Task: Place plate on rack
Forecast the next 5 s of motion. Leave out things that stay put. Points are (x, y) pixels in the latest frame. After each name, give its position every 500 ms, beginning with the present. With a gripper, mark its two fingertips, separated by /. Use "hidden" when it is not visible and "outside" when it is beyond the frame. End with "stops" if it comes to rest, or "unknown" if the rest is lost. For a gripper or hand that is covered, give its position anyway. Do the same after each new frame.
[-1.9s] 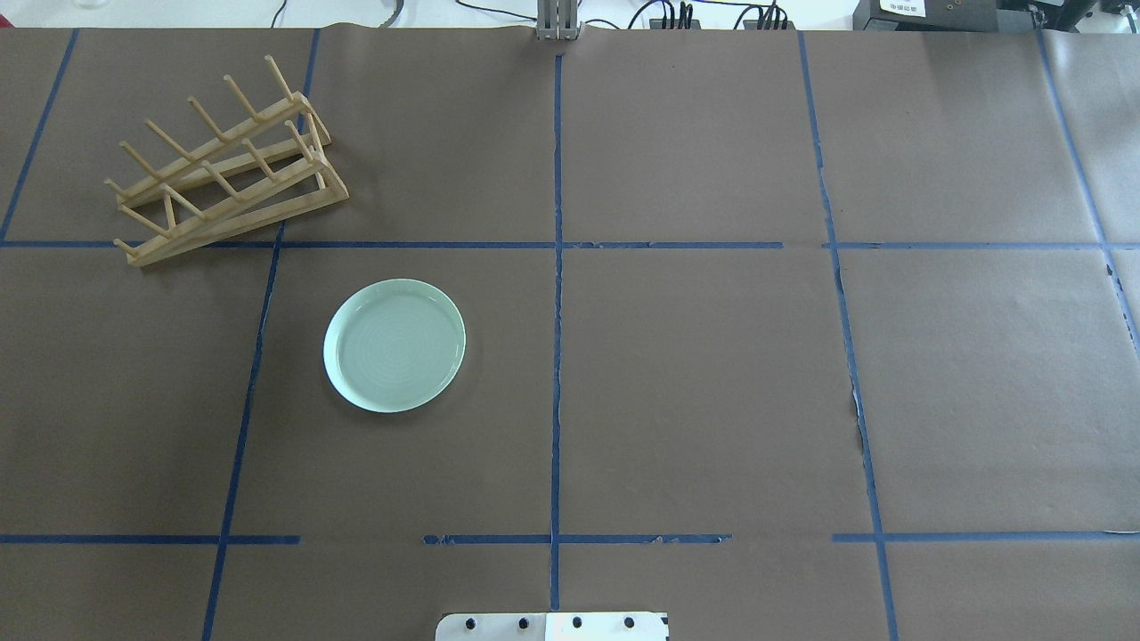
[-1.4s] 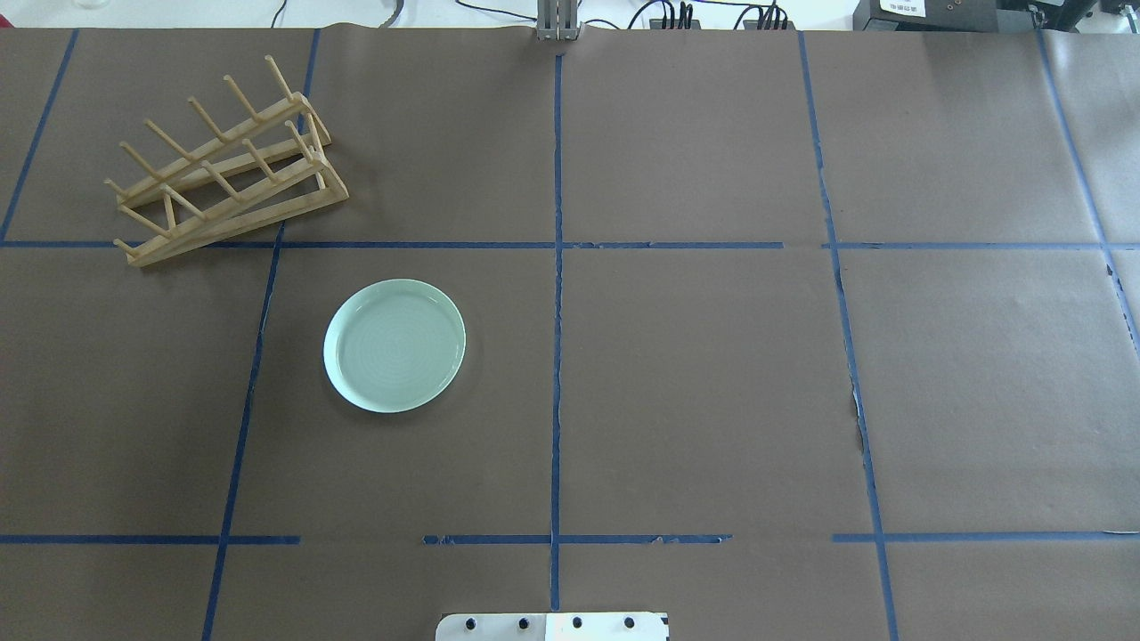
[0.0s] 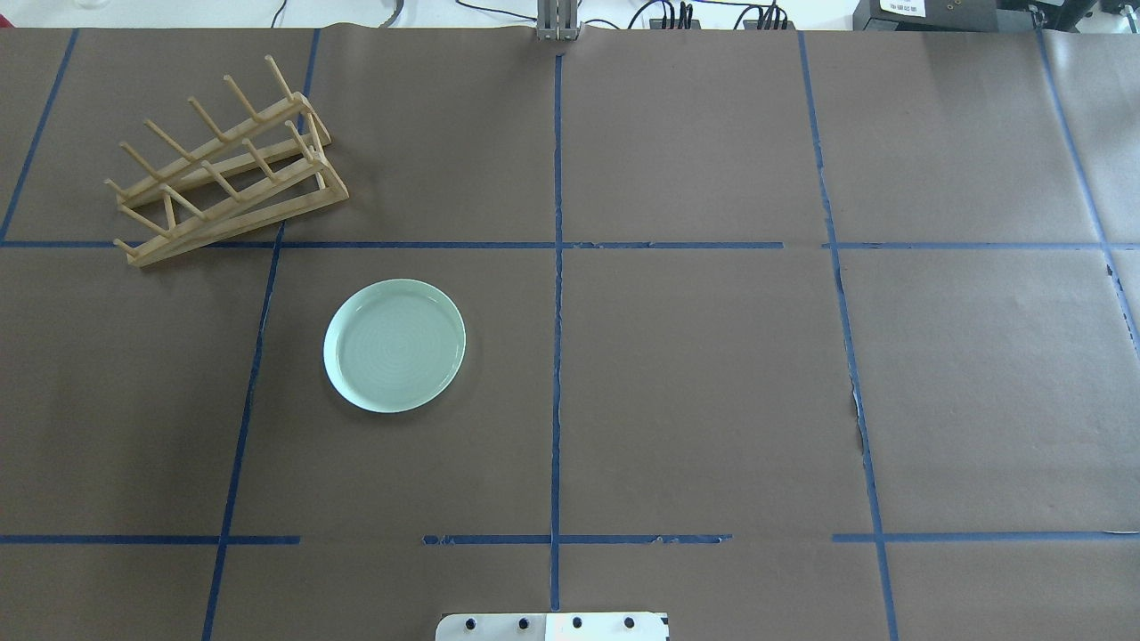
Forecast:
pale green plate: (394, 345) (394, 345) (394, 345) (394, 345) (394, 345) (394, 345) (394, 333) (387, 277) (352, 168) (317, 59) (264, 13)
robot's left gripper: outside outside (118, 213)/(181, 188) (313, 278)/(376, 249) (403, 317)/(464, 296) (422, 326)/(478, 310) (445, 324)/(462, 319) (461, 242)/(463, 241) (419, 50)/(421, 48) outside outside

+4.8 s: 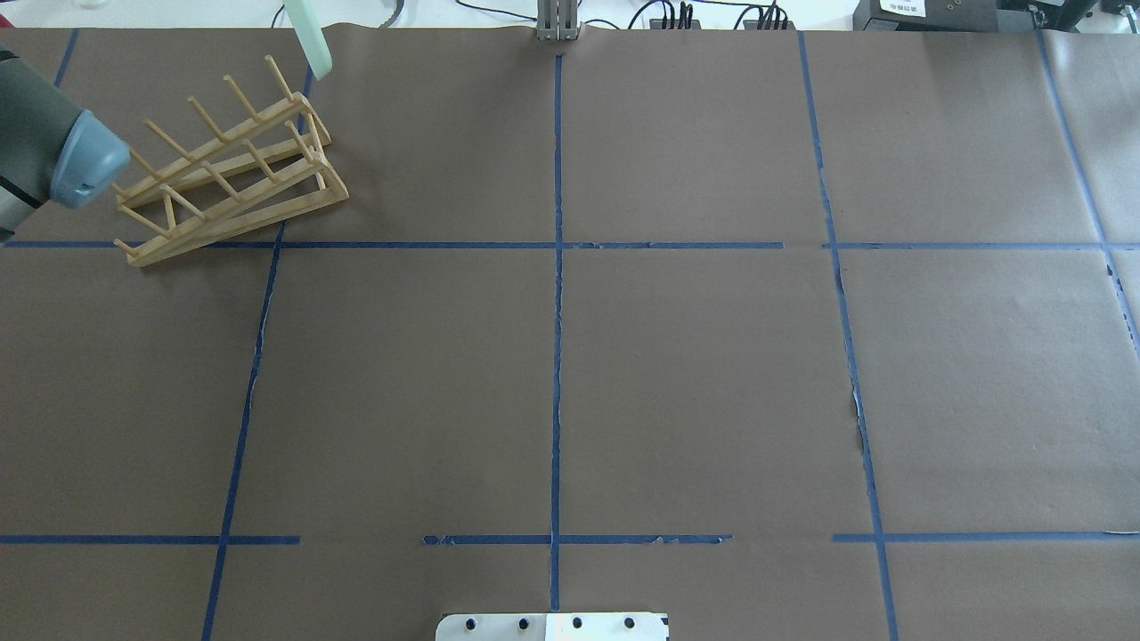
pale green plate: (299, 4) (226, 23) (203, 30) (209, 30) (225, 39) (232, 51) (239, 64) (245, 77) (255, 87) (263, 96) (265, 100)
robot's left gripper: outside outside outside outside outside (229, 4)/(229, 3) (240, 29)/(241, 28) (242, 42)/(243, 41) (254, 53)/(255, 52) (252, 59)/(257, 49) (198, 32)/outside

